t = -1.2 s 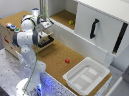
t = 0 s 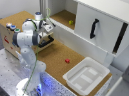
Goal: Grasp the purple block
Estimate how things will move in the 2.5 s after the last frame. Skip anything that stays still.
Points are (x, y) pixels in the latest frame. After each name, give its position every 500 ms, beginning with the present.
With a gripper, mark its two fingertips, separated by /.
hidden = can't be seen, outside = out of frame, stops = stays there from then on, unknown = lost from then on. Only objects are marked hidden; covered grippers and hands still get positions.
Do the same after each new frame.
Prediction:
purple block: (40, 37) (42, 35) (44, 33) (47, 30) (53, 31) (59, 37)
gripper: (43, 33)/(39, 36) (42, 34)/(41, 35) (44, 30)/(42, 31) (48, 27)/(46, 28) (54, 28)/(51, 29) (60, 34)/(57, 34)

